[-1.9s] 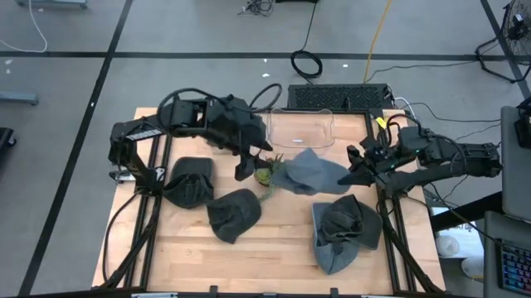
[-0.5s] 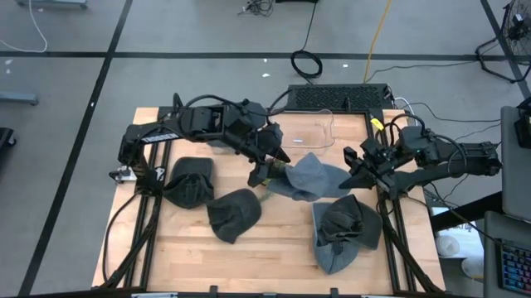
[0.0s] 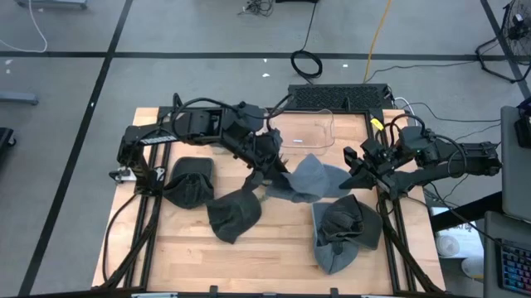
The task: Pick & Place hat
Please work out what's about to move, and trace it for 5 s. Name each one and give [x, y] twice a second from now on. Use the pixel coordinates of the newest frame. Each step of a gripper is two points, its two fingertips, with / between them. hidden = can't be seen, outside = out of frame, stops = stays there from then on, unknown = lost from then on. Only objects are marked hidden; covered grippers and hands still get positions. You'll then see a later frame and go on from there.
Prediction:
blue-gray cap: [308, 180] [307, 178] [271, 130] [251, 94] [237, 101] [240, 113] [240, 121] [236, 120] [236, 125] [238, 127] [239, 128]
robot's left gripper: [289, 178]/[288, 182] [285, 183]/[285, 184] [266, 124]/[266, 124] [251, 78]/[251, 78] [241, 88]/[241, 88] [240, 105]/[240, 105] [242, 108]/[242, 109] [234, 108]/[234, 108] [231, 117]/[232, 117] [235, 112]/[238, 113] [250, 95]/[254, 102]
robot's right gripper: [339, 186]/[339, 186] [339, 186]/[338, 185] [342, 185]/[338, 179] [333, 167]/[332, 160] [332, 167]/[330, 161] [324, 170]/[323, 164] [320, 171]/[319, 165] [318, 165]/[318, 159] stops

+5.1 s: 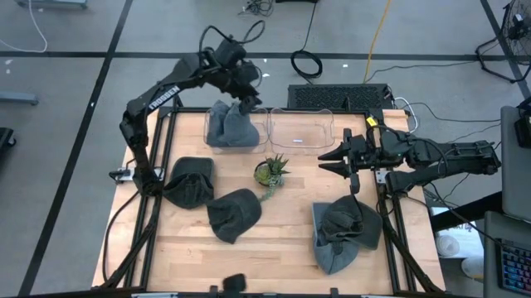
blue-gray cap: [239, 128] [239, 128] [238, 128] [230, 129] [226, 130] stops
blue-gray cap: [224, 127] [224, 127] [224, 127] [218, 127] [213, 129] stops
robot's left gripper: [258, 95]/[261, 103] [262, 104]/[264, 113] [256, 118]/[258, 126] [231, 121]/[235, 129] [235, 119]/[239, 127] [248, 100]/[251, 109] [239, 102]/[242, 113] [209, 117]/[209, 130] [199, 131]/[197, 144] [192, 149]/[189, 163] [192, 153]/[188, 166]
robot's right gripper: [318, 165]/[318, 159] [318, 165]/[318, 159] [318, 165]/[318, 160] [318, 165]/[318, 159] [318, 165]/[318, 159] [318, 164]/[318, 155] [320, 171]/[317, 156] [323, 171]/[324, 156] [311, 189]/[315, 174] [309, 223]/[313, 210] [319, 230]/[330, 224]

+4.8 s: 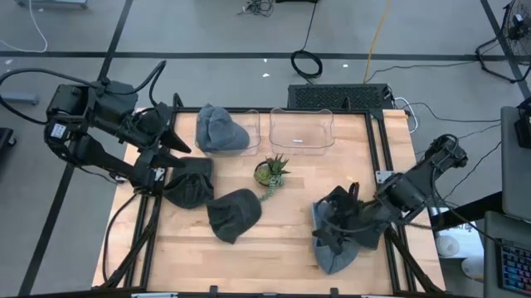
blue-gray cap: [335, 238] [335, 238] [335, 238] [335, 237] [334, 237] [332, 235] [324, 224] [318, 205] [309, 174] [300, 143] [292, 138]
black cap: [351, 222] [351, 222] [351, 222] [350, 221] [349, 219] [346, 217] [339, 213] [334, 210] stops
robot's left gripper: [192, 152]/[188, 166] [193, 150]/[189, 164] [193, 149]/[190, 162] [192, 151]/[189, 164] [192, 151]/[189, 164] [192, 151]/[189, 164] [194, 145]/[191, 159] [197, 135]/[197, 148] [200, 118]/[202, 131] [210, 97]/[216, 112] [238, 102]/[239, 118]
robot's right gripper: [314, 233]/[322, 224] [315, 225]/[328, 220] [311, 226]/[324, 221] [307, 225]/[320, 221] [309, 227]/[318, 224] [314, 226]/[314, 226] [316, 213]/[316, 213] [320, 204]/[320, 204] [322, 174]/[322, 174] [316, 141]/[316, 141] [304, 146]/[304, 146]

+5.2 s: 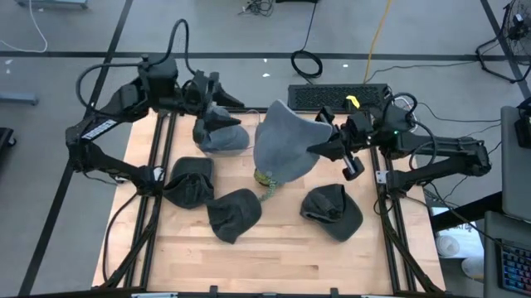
blue-gray cap: [290, 142] [291, 133] [286, 138] [281, 143] [272, 149] [260, 156] [249, 162] [254, 168] [260, 174] [262, 176] [282, 150]
robot's left gripper: [245, 106]/[241, 122] [257, 109]/[252, 123] [260, 104]/[256, 119] [267, 116]/[260, 130] [257, 135]/[256, 136] [247, 135]/[247, 135] [240, 148]/[240, 148] [249, 158]/[249, 158] [259, 156]/[259, 156] [260, 156]/[260, 156] [263, 124]/[258, 127]
robot's right gripper: [308, 146]/[308, 146] [311, 140]/[311, 140] [309, 143]/[309, 143] [294, 146]/[294, 146] [292, 142]/[292, 142] [301, 152]/[296, 146] [307, 147]/[301, 141] [300, 147]/[295, 140] [293, 162]/[288, 155] [289, 159]/[288, 159] [312, 146]/[312, 146]

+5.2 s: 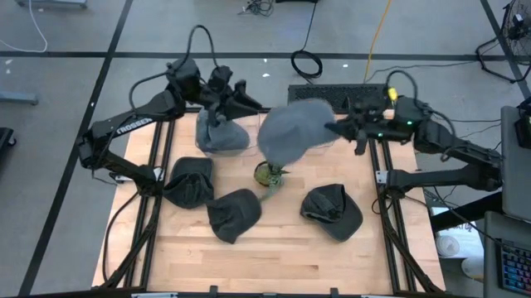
blue-gray cap: [295, 132] [305, 84] [299, 84] [300, 87] [301, 89] [295, 93] [291, 111] [269, 110] [247, 108] [234, 114] [231, 127]
robot's left gripper: [261, 107]/[257, 112] [259, 82]/[261, 87] [261, 93]/[264, 97] [270, 99]/[274, 102] [277, 103]/[278, 104] [262, 87]/[262, 87] [257, 98]/[257, 98] [249, 76]/[249, 76] [237, 75]/[237, 75] [240, 89]/[241, 89] [235, 103]/[236, 103]
robot's right gripper: [324, 126]/[324, 125] [337, 94]/[337, 94] [329, 92]/[329, 92] [328, 94]/[328, 94] [327, 96]/[327, 96] [325, 102]/[325, 102] [330, 111]/[330, 105] [328, 127]/[330, 116] stops

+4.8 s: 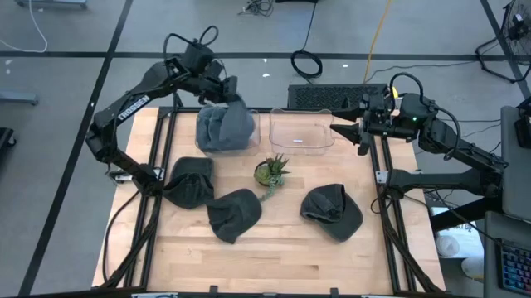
robot's left gripper: [239, 99]/[239, 99] [243, 108]/[244, 108] [235, 116]/[236, 116] [239, 116]/[245, 115] [248, 109]/[258, 112] [248, 123]/[255, 125] [237, 134]/[241, 135] [263, 116]/[265, 117] [270, 133]/[272, 139] [275, 160]/[275, 174] [260, 192]/[264, 204]
robot's right gripper: [330, 125]/[331, 114] [330, 125]/[331, 113] [330, 125]/[331, 113] [329, 128]/[331, 116] [329, 137]/[330, 126] [329, 137]/[329, 126] [329, 137]/[329, 125] [329, 137]/[329, 126] [330, 153]/[329, 140] [330, 156]/[329, 143] [331, 168]/[328, 154]

